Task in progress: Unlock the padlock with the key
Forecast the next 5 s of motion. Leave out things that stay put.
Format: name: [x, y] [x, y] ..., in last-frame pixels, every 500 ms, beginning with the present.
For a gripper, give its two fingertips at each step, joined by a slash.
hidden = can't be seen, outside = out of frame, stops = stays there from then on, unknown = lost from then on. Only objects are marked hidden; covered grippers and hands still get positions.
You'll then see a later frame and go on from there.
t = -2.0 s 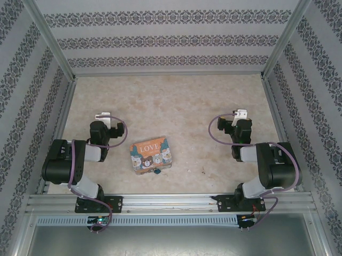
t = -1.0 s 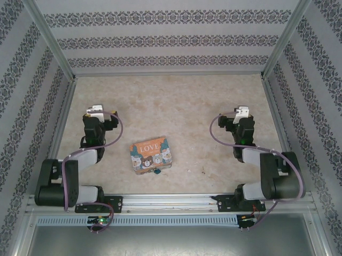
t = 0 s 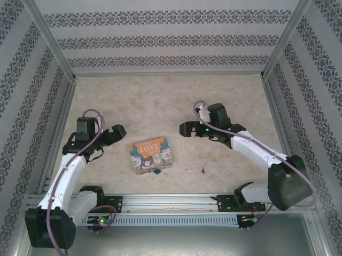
orange LOVE tin box: [151, 155] [151, 155] [151, 155] [152, 155] [153, 154] [156, 146] [159, 138] [162, 131] [163, 128] stops
small teal padlock: [157, 171] [157, 171] [157, 171] [157, 171] [156, 170] [156, 162] [157, 153] [158, 144] [159, 141] stops
robot's left gripper: [109, 139]/[124, 132] [118, 153]/[131, 144] [126, 161]/[139, 153] [133, 160]/[144, 154] [135, 158]/[146, 151] [138, 148]/[149, 142] [143, 136]/[153, 130] [147, 125]/[158, 120] [148, 122]/[159, 118] [136, 108]/[150, 105] [126, 100]/[143, 100]
robot's right gripper: [180, 129]/[194, 129] [167, 142]/[180, 142] [161, 149]/[174, 149] [159, 151]/[172, 150] [158, 151]/[171, 150] [160, 146]/[173, 146] [163, 138]/[177, 139] [165, 132]/[179, 134] [167, 128]/[182, 131] [180, 125]/[196, 128] [197, 152]/[212, 154]

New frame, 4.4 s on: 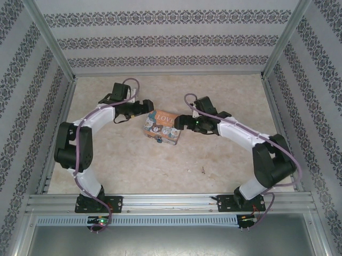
small metal key: [203, 171] [203, 171] [203, 171] [203, 171] [203, 171] hidden hidden hidden hidden [192, 123] [187, 117]
robot's left gripper: [139, 113]/[153, 109] [127, 100]/[143, 100] [124, 101]/[142, 105] [123, 105]/[140, 109] [123, 105]/[140, 109] [123, 105]/[140, 109] [123, 105]/[140, 109] [123, 105]/[140, 109] [130, 94]/[146, 97] [153, 93]/[163, 96] [170, 100]/[176, 103]
robot's right gripper: [177, 125]/[193, 127] [195, 145]/[211, 147] [201, 169]/[213, 170] [200, 171]/[208, 171] [200, 172]/[206, 172] [201, 173]/[206, 173] [203, 173]/[205, 173] [203, 170]/[203, 170] [199, 144]/[199, 144] [192, 122]/[192, 122] [185, 115]/[185, 115]

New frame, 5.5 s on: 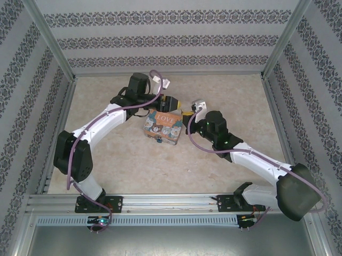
small metal key: [182, 111] [182, 110] [179, 107] [171, 100] [172, 102] [172, 103] [172, 103] [173, 103] [172, 103] [174, 107] [174, 112]
robot's left gripper: [175, 103]/[180, 105] [180, 108]/[183, 109] [181, 108]/[181, 108] [171, 97]/[171, 97] [172, 99]/[172, 99] [172, 101]/[172, 101] [173, 100]/[173, 100] [172, 100]/[172, 100] [172, 101]/[172, 101] [168, 97]/[171, 99] [149, 104]/[159, 106]
robot's right gripper: [183, 114]/[183, 114] [181, 113]/[181, 113] [181, 112]/[183, 112] [186, 107]/[192, 105] [174, 102]/[177, 100] [172, 104]/[174, 103] [172, 105]/[174, 104] [172, 106]/[174, 105] [171, 105]/[171, 104] [173, 105]/[173, 105] [176, 114]/[176, 114]

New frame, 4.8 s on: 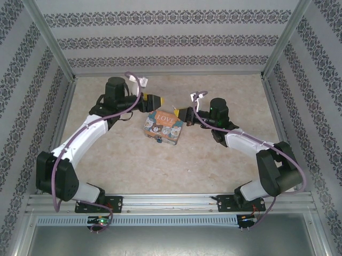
orange LOVE tin box: [164, 127] [164, 127] [164, 127] [164, 124] [164, 122] [165, 121] [165, 121] [165, 120] stops
small metal key: [175, 109] [174, 116] [174, 121] [174, 119] [174, 117] stops
robot's left gripper: [156, 98]/[163, 100] [144, 118]/[155, 119] [152, 134]/[161, 133] [155, 131]/[164, 130] [153, 133]/[161, 132] [153, 135]/[161, 134] [155, 132]/[162, 132] [156, 133]/[163, 133] [159, 132]/[164, 133] stops
robot's right gripper: [175, 111]/[175, 111] [176, 119]/[176, 119] [176, 123]/[176, 123] [175, 120]/[175, 120] stops

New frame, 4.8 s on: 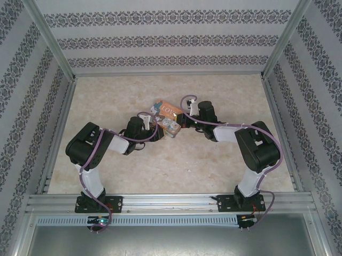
small metal key: [174, 115] [176, 114] [177, 128] [174, 138] [171, 136] [170, 134] [169, 132] [168, 131] [168, 130] [167, 129] [166, 127]
robot's right gripper: [175, 118]/[175, 118] [176, 117]/[176, 117] [177, 129]/[177, 129] [175, 142]/[175, 142] [173, 141]/[173, 141] [170, 138]/[170, 138] [171, 136]/[171, 136] [171, 135]/[171, 135] [170, 134]/[170, 134] [169, 133]/[169, 133] [168, 131]/[168, 131]

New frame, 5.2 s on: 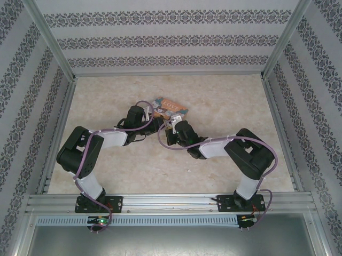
orange LOVE tin box: [169, 114] [167, 110] [166, 109] stops
robot's left gripper: [162, 126]/[165, 125] [161, 124]/[164, 122] [161, 124]/[163, 123] [161, 128]/[164, 125] [149, 127]/[154, 122] [150, 124]/[153, 119] [153, 125]/[156, 121] [155, 123]/[157, 119] [157, 122]/[159, 118] [160, 121]/[161, 118] [161, 120]/[162, 119]

